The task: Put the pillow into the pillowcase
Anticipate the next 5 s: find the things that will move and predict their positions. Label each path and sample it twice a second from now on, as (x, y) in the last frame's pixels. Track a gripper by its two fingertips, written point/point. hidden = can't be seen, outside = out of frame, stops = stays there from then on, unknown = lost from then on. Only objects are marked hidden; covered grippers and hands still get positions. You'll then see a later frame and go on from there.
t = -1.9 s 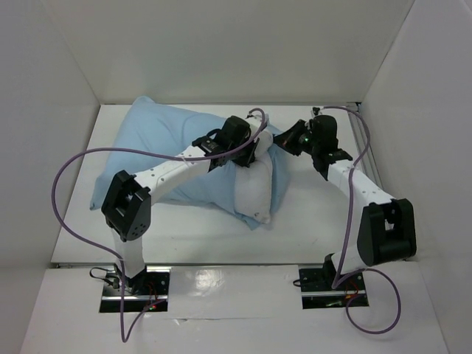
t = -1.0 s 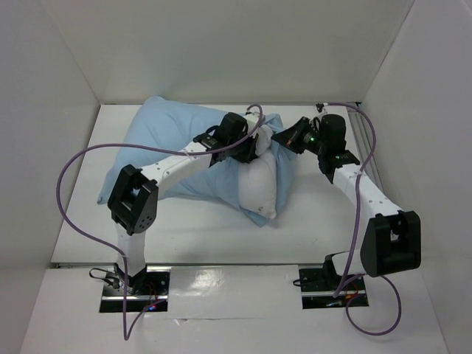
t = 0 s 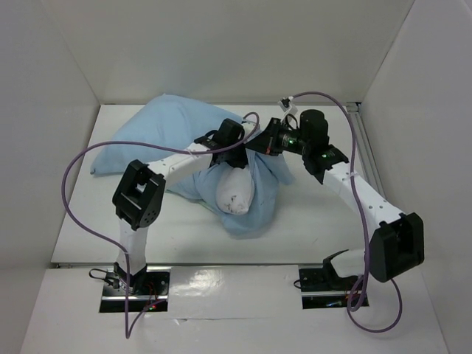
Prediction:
white pillow: (198, 153) (195, 159) (192, 162) (192, 160) (192, 156) (191, 154) (189, 148) (186, 141) (184, 139) (182, 138) (179, 139)
blue and green pillowcase: (196, 156) (196, 161) (194, 163) (194, 161) (193, 156) (192, 154) (190, 150) (187, 145) stops
robot's left gripper: (245, 174)/(245, 174) (247, 175)/(247, 175) (243, 180)/(243, 180) (217, 167)/(233, 172) (206, 204)/(229, 213) (218, 200)/(242, 208) (228, 195)/(228, 195) (227, 170)/(227, 170) (227, 165)/(227, 165) (226, 155)/(226, 155) (225, 165)/(225, 165)
robot's right gripper: (245, 143)/(245, 143) (256, 171)/(256, 171) (257, 178)/(257, 178) (257, 177)/(257, 177) (256, 157)/(256, 157) (271, 151)/(292, 156) (271, 182)/(279, 187) (256, 170)/(262, 176) (251, 160)/(257, 166) (248, 166)/(248, 166) (216, 181)/(216, 181)

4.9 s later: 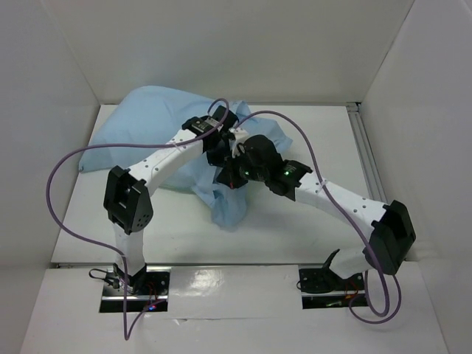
robot's left gripper: (225, 165)/(225, 165) (224, 166)/(241, 163) (212, 139)/(221, 137) (194, 142)/(204, 140) (192, 170)/(211, 166) (210, 180)/(210, 180) (194, 152)/(194, 152) (187, 159)/(190, 158) (186, 171)/(204, 165) (206, 165)/(206, 165) (212, 139)/(212, 139)
robot's right gripper: (216, 180)/(216, 180) (232, 179)/(232, 179) (227, 172)/(227, 172) (218, 139)/(219, 139) (228, 154)/(248, 154) (238, 157)/(238, 157) (245, 140)/(256, 139) (238, 157)/(259, 155) (231, 199)/(253, 192) (237, 161)/(237, 161) (231, 140)/(231, 140)

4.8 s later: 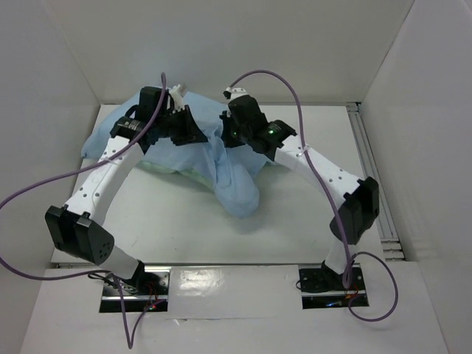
blue and green pillowcase: (187, 142) (202, 145) (205, 148) (205, 150) (205, 150) (205, 150) (206, 148) (204, 145) (204, 145) (204, 144) (202, 141)
robot's left gripper: (207, 140)/(207, 140) (243, 128)/(243, 128) (225, 132)/(241, 129) (123, 197)/(143, 179) (116, 215)/(123, 191) (113, 209)/(112, 186) (124, 184)/(124, 184) (120, 175)/(120, 175) (121, 173)/(121, 173) (121, 172)/(121, 172) (120, 167)/(120, 167)
robot's right gripper: (224, 137)/(224, 137) (262, 127)/(262, 127) (262, 134)/(285, 136) (296, 161)/(320, 168) (291, 167)/(314, 173) (292, 170)/(315, 177) (293, 172)/(316, 178) (293, 185)/(317, 191) (279, 186)/(303, 188) (284, 180)/(307, 177) (302, 172)/(302, 172)

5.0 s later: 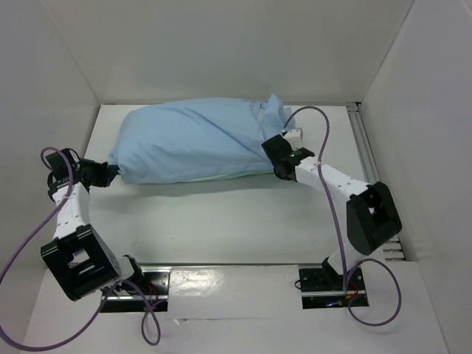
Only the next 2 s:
blue and green pillowcase: (202, 141) (212, 122) (212, 159) (219, 138) (220, 152)
robot's left gripper: (120, 166)/(120, 166) (87, 88)/(87, 88) (86, 81)/(86, 81) (117, 121)/(126, 103) (135, 140)/(150, 127)
robot's right gripper: (302, 172)/(302, 172) (340, 92)/(340, 92) (349, 98)/(349, 98) (299, 113)/(325, 117) (328, 130)/(355, 141)

